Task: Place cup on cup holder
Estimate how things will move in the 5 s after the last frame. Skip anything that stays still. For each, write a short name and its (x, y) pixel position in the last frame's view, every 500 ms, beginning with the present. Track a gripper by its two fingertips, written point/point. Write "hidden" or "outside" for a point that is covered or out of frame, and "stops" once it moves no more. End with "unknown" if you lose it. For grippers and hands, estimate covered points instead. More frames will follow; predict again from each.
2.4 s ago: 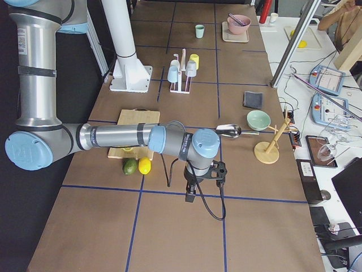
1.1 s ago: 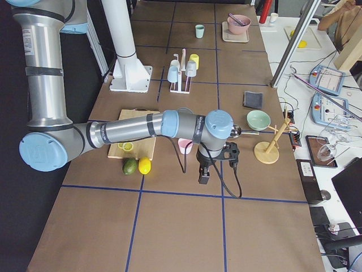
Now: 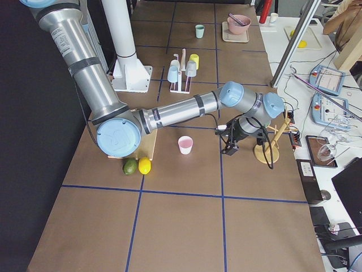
pink cup: (185, 145) (185, 145) (185, 145) (185, 145) (185, 145) (185, 145) (185, 145) (185, 145) (187, 143) (188, 141) (193, 135)
robot's left gripper: outside (218, 3)/(216, 8) (210, 17)/(207, 22) (204, 25)/(200, 30) (204, 26)/(199, 30) (204, 25)/(199, 29) (206, 26)/(201, 30) (205, 27)/(201, 31) (204, 28)/(201, 32) (204, 29)/(201, 33) (202, 31)/(198, 35)
robot's right gripper: (221, 135)/(220, 152) (210, 135)/(209, 150) (202, 138)/(200, 153) (196, 139)/(195, 153) (192, 138)/(190, 152) (187, 140)/(186, 153) (185, 141)/(184, 154) (183, 142)/(182, 155) (181, 145)/(180, 154) (181, 144)/(181, 154) (190, 137)/(190, 146)

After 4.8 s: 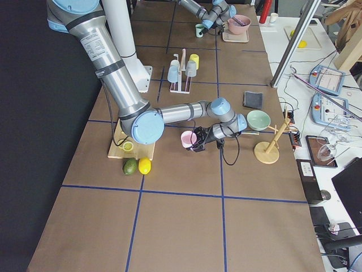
pink cup: (189, 139) (200, 128) (209, 118) (213, 112) (217, 105) (221, 100) (225, 91) (225, 76) (226, 65) hidden hidden
mint green cup: (200, 31) (200, 30) (200, 29) (201, 27) (202, 25) (210, 24) (219, 24) (225, 22) (226, 21) (218, 21) (203, 27)
robot's left gripper: (203, 30)/(199, 34) (200, 30)/(197, 35) (199, 30)/(196, 35) (198, 31)/(196, 34) (200, 27)/(198, 31) (209, 24)/(206, 27) (221, 27)/(216, 29) (231, 26)/(224, 29) (230, 23)/(223, 27) (221, 21)/(214, 24) (208, 32)/(199, 33)
robot's right gripper: (186, 140)/(186, 149) (198, 129)/(199, 139) (209, 119)/(212, 129) (212, 115)/(217, 125) (216, 106)/(221, 114) (221, 97)/(229, 105) (226, 89)/(235, 95) (227, 70)/(236, 76) (220, 49)/(229, 55) (212, 34)/(221, 40) (198, 34)/(207, 40)

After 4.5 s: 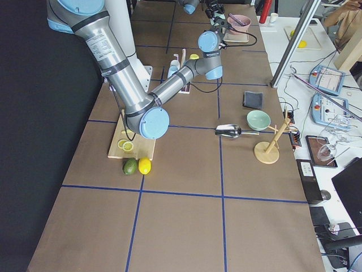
pink cup: hidden hidden (189, 58) (190, 62) (191, 67) (191, 70) (190, 73) (189, 75) (190, 76) (190, 76) hidden
mint green cup: (218, 21) (201, 28) (189, 33) (186, 37) (183, 41) (180, 44) (178, 46) (177, 48) (177, 50) (176, 51) (175, 56)
robot's left gripper: (220, 21)/(213, 24) (206, 33)/(198, 33) (194, 33)/(185, 32) (188, 36)/(179, 37) (187, 43)/(178, 44) (185, 46)/(176, 47) (182, 49)/(173, 49) (182, 50)/(173, 50) (182, 51)/(173, 52) (182, 51)/(172, 52) (183, 49)/(170, 50)
robot's right gripper: (211, 34)/(220, 39) (197, 35)/(206, 41) (195, 47)/(203, 53) (203, 50)/(211, 57) (197, 50)/(205, 56) (193, 53)/(200, 59) (191, 54)/(199, 60) (190, 54)/(199, 61) (190, 53)/(201, 62) (199, 49)/(210, 57) (209, 47)/(219, 56)

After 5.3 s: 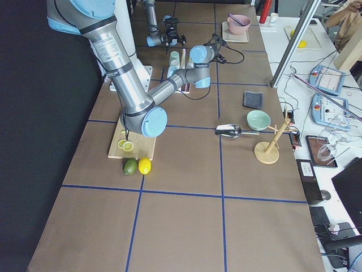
robot's left gripper: (183, 46)/(170, 47) (196, 36)/(183, 37) (214, 37)/(204, 40) (217, 43)/(209, 47) (215, 37)/(210, 43) (218, 13)/(214, 20) (209, 3)/(207, 9) outside stops
robot's right gripper: (213, 49)/(224, 58) (221, 57)/(231, 67) (225, 70)/(232, 81) (226, 83)/(233, 94) (227, 96)/(233, 108) (229, 116)/(233, 130) (225, 141)/(225, 158) (214, 162)/(214, 181) (212, 168)/(215, 187) (210, 170)/(213, 189) (209, 172)/(211, 191)

